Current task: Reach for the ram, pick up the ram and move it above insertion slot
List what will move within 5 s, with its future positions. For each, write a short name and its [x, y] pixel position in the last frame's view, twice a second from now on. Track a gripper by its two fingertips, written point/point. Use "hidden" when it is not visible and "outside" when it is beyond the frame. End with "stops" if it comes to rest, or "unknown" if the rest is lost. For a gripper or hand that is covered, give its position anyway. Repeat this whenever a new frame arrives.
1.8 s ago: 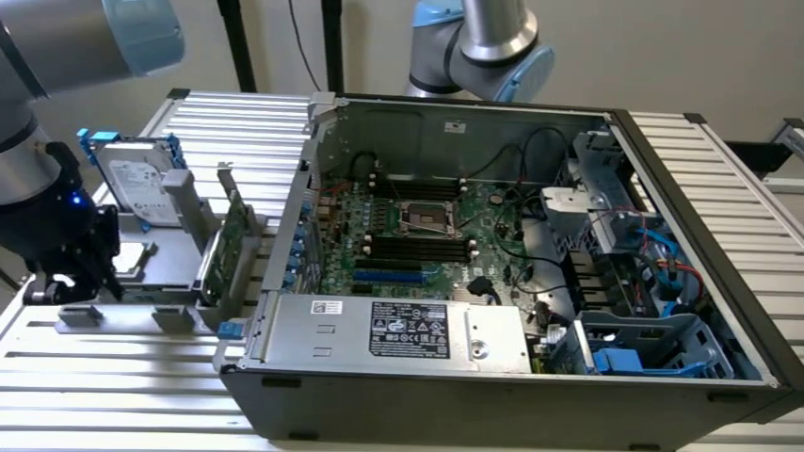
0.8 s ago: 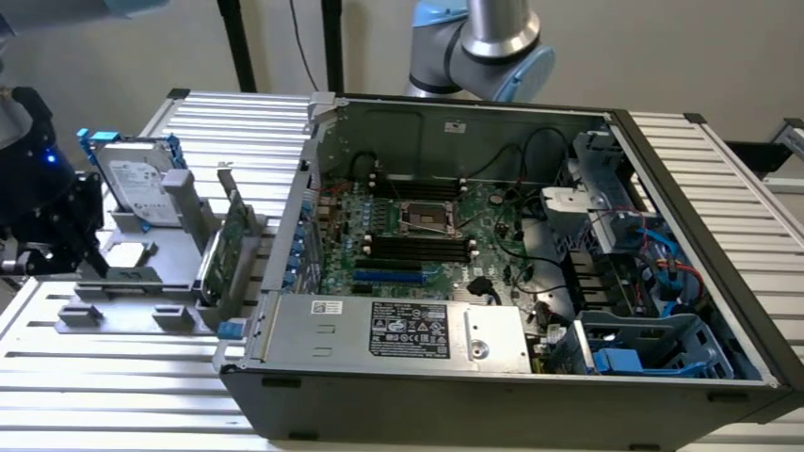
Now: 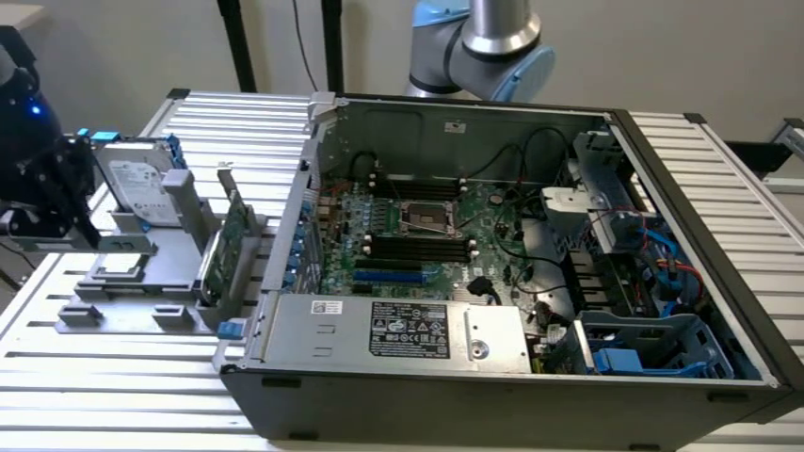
green RAM stick: [82, 244] [78, 222] [83, 202] [88, 183] [93, 167] [99, 151] [106, 137] [116, 131] [128, 126] [142, 123] [160, 120]
gripper: [95, 247]/[94, 249] [92, 225]/[90, 227] [95, 203]/[94, 206] [100, 180]/[99, 183] [105, 159]/[104, 161] [110, 143]/[109, 145] [120, 133]/[119, 135] [131, 126]/[130, 128] [143, 121]/[142, 123] [160, 118]/[159, 120] [179, 116]/[178, 118]

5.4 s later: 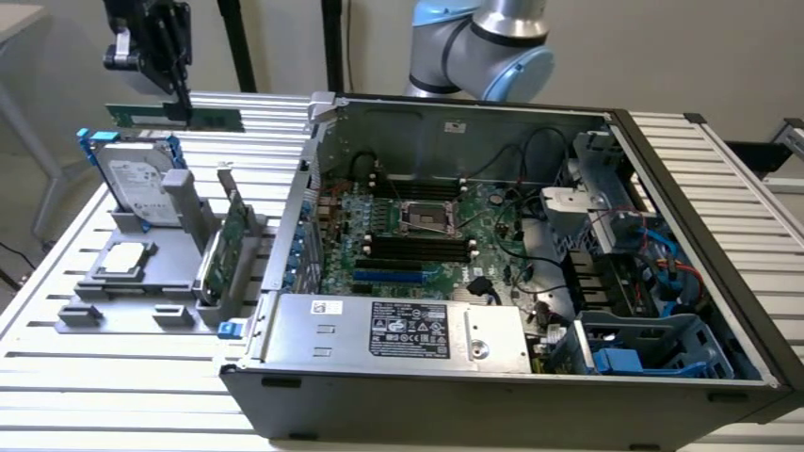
green RAM stick: [175, 118] [195, 117] [215, 116] [236, 115] [256, 114] [276, 112] [297, 111] [318, 111] [339, 111] [360, 114] [380, 117]
gripper: [194, 115]/[193, 117] [215, 113]/[214, 115] [237, 113]/[236, 115] [258, 112]/[257, 114] [278, 112]/[278, 114] [298, 111]/[298, 113] [318, 110]/[318, 112] [340, 110]/[339, 112] [360, 111]/[360, 113] [381, 113]/[381, 115] [401, 116]/[401, 117]

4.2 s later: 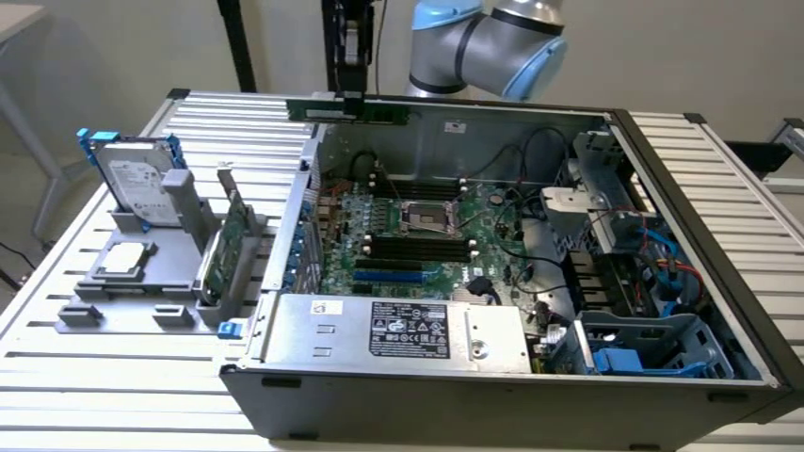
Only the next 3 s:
green RAM stick: [348, 112] [368, 115] [388, 118] [408, 121] [415, 124] [419, 127] [422, 129]
gripper: [369, 111]/[369, 113] [389, 114]/[389, 116] [409, 117]/[409, 118] [428, 120]/[428, 122] [437, 124]/[438, 126] stops

